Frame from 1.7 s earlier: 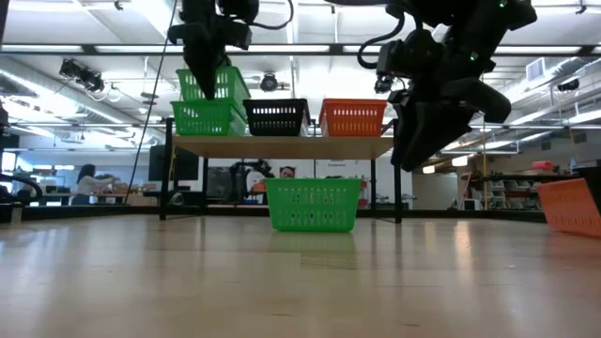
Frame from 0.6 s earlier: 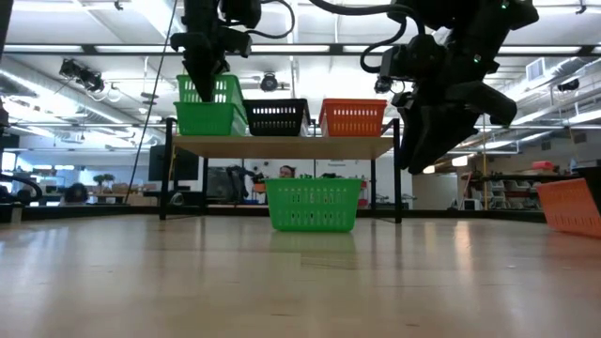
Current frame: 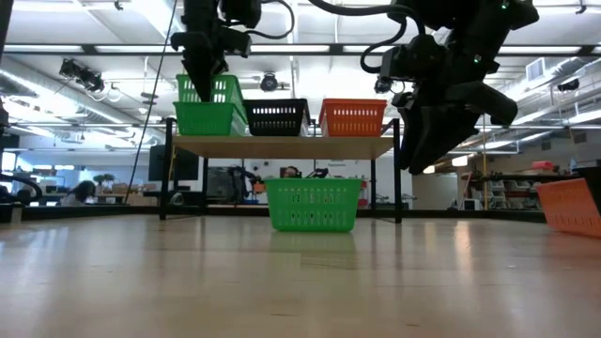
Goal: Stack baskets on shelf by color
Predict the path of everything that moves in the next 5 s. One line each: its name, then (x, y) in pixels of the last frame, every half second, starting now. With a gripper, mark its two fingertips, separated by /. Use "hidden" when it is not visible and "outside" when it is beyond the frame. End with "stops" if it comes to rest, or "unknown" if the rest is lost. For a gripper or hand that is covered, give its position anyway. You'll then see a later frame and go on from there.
green plastic basket: (211, 97) (213, 88) (213, 88) (212, 101) (210, 115) stops
robot's left gripper: (209, 104)/(206, 104) (217, 88)/(215, 87) (214, 91)/(213, 90) (214, 92)/(211, 90) (215, 91)/(213, 88) (248, 57)/(250, 53) (239, 54)/(240, 48) (211, 76)/(211, 69) (194, 98)/(191, 92) stops
robot's right gripper: (413, 174)/(402, 169) (417, 175)/(406, 171) (419, 176)/(409, 172) (419, 176)/(409, 172) (421, 176)/(409, 173) (434, 181)/(423, 177) (423, 141)/(416, 142) (340, 87)/(340, 90) (289, 108)/(294, 109) (285, 109)/(292, 107) (288, 112)/(296, 110)

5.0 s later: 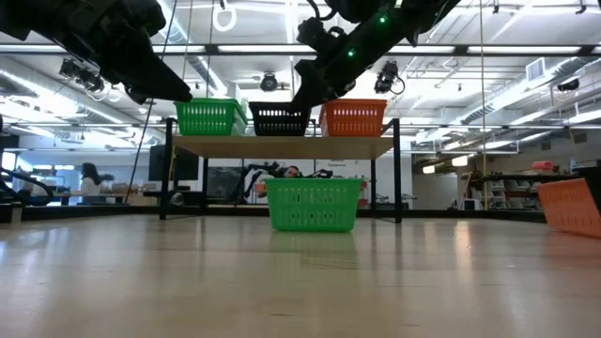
red-orange plastic basket: (577, 207) (577, 207) (577, 207) (577, 207) (577, 207) (577, 207) (574, 196) (564, 170) (554, 144) (497, 114) (409, 81)
black plastic basket: (593, 189) (593, 189) (593, 189) (593, 189) (593, 189) (590, 192) (584, 197) hidden hidden hidden hidden
robot's left gripper: (191, 99)/(189, 92) (190, 98)/(188, 92) (193, 92)/(190, 86) (193, 95)/(191, 89) (197, 116)/(196, 112) (189, 111)/(182, 104) (181, 97)/(172, 89) (180, 97)/(171, 89) (180, 96)/(172, 89) (182, 95)/(174, 88) (191, 92)/(184, 84)
robot's right gripper: (288, 112)/(296, 110) (289, 94)/(296, 93) (422, 122)/(415, 127) (570, 107)/(560, 114) (593, 99)/(583, 105) outside outside outside outside (449, 48)/(449, 48) (395, 56)/(394, 55)

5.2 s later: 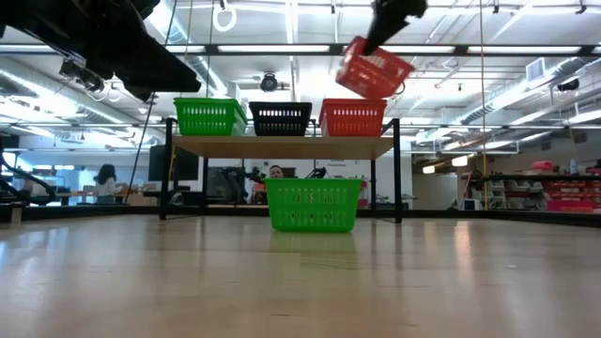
red-orange plastic basket: (374, 69) (357, 74) (360, 80) (356, 92) (355, 95) (355, 95) (358, 93) (362, 90) (360, 96) (358, 101) (357, 113)
robot's left gripper: (198, 89)/(193, 81) (200, 92)/(196, 84) (199, 97)/(195, 91) stops
robot's right gripper: (365, 55)/(365, 55) (348, 61)/(348, 61) (350, 66)/(350, 66) (350, 68)/(351, 69) (360, 85)/(360, 86) (366, 94)/(366, 94) (367, 94)/(367, 94) (374, 86)/(374, 86) (375, 87)/(374, 86) (360, 80)/(361, 81) (365, 72)/(366, 76)

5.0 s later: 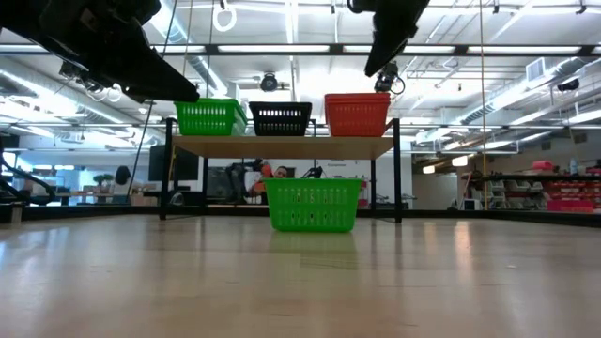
black plastic basket: hidden hidden hidden hidden hidden hidden hidden (513, 101) (395, 64) (301, 39) (297, 63)
robot's left gripper: (198, 99)/(194, 94) (200, 95)/(198, 90) (196, 91)/(190, 84) (151, 78)/(133, 65) (109, 60)/(81, 43) (80, 59)/(44, 40) (62, 60)/(20, 40) (54, 62)/(11, 41) (98, 63)/(70, 47) (151, 65)/(138, 47) (126, 81)/(111, 63)
robot's right gripper: (365, 72)/(366, 76) (424, 58)/(428, 67) (464, 65)/(475, 77) outside outside outside outside (510, 107)/(510, 107) (339, 1)/(339, 1) (292, 35)/(292, 35) (284, 78)/(284, 78)

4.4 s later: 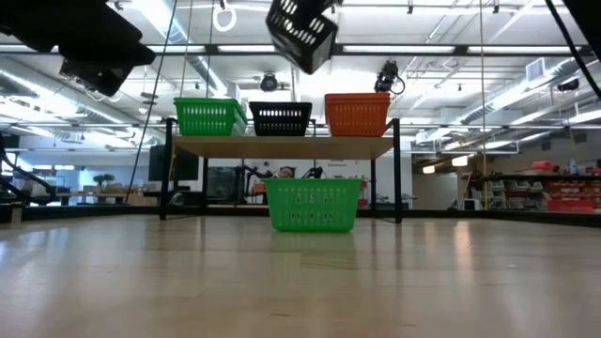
black plastic basket: (301, 34) (298, 58) (294, 82) (290, 100) (286, 98) (285, 99) (279, 103) (279, 111) (280, 113) stops
robot's left gripper: (152, 60)/(138, 42) (131, 76)/(116, 57) (124, 90)/(110, 72) (126, 91)/(113, 73) (113, 87)/(98, 67) (112, 86)/(98, 65) (112, 86)/(98, 65) (100, 81)/(84, 59) stops
robot's right gripper: (296, 29)/(296, 29) (286, 71)/(287, 71) (288, 105)/(288, 105) (287, 102)/(287, 102) (274, 93)/(276, 94) (275, 90)/(275, 90) (266, 86)/(267, 86) (268, 87)/(272, 88) (271, 102)/(277, 102) stops

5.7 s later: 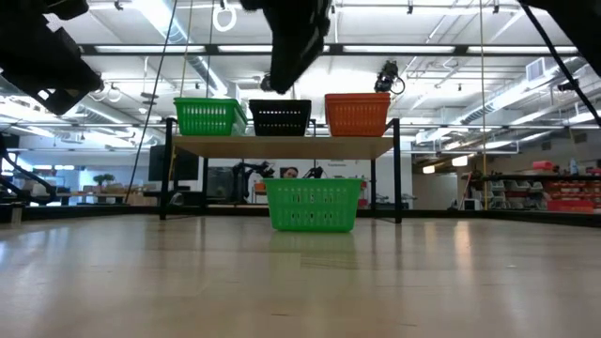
green plastic basket: (313, 205) (313, 205) (313, 205) (308, 200) (265, 109) (232, 47) (222, 42) (226, 61) (224, 80) stops
robot's left gripper: (94, 87)/(74, 66) (69, 79)/(43, 58) (42, 69)/(9, 44) (45, 66)/(14, 41) (64, 67)/(38, 46) (96, 70)/(80, 53) (109, 68)/(97, 51) (125, 62)/(119, 44) (114, 53)/(106, 34) stops
robot's right gripper: (275, 87)/(281, 94) (297, 165)/(299, 164) (297, 179)/(303, 179) (317, 223)/(318, 219) (258, 121)/(258, 121) (207, 30)/(207, 30) (205, 36)/(205, 36) (214, 58)/(214, 58) (212, 81)/(213, 81) stops

